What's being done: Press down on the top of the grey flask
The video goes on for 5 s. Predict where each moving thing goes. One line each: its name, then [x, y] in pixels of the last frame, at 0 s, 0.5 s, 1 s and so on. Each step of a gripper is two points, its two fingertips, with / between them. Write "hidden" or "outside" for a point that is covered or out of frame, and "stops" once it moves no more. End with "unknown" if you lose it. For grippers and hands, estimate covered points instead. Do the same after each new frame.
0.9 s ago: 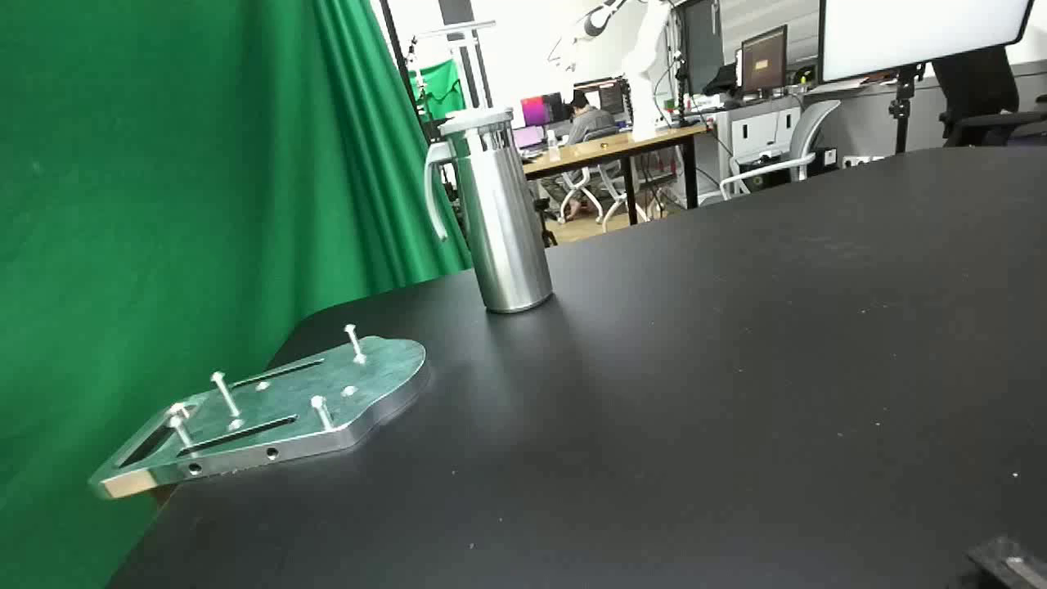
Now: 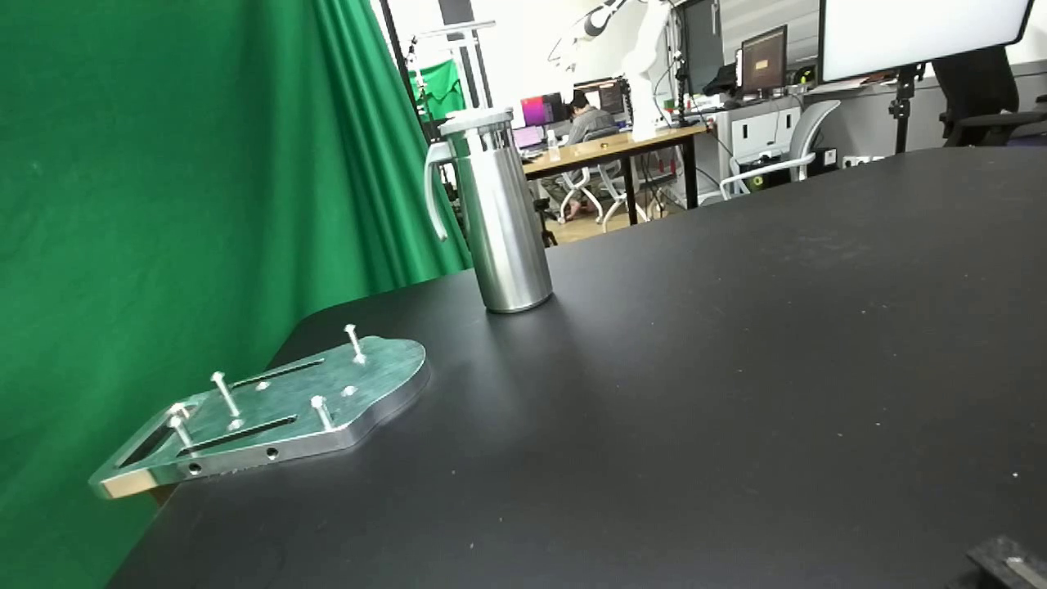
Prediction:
black robot gripper: outside outside outside outside outside [476, 41]/[487, 39] [467, 63]/[478, 61] [459, 99]/[471, 95] [463, 116]/[475, 112] [468, 115]/[479, 111] [472, 114]/[484, 110]

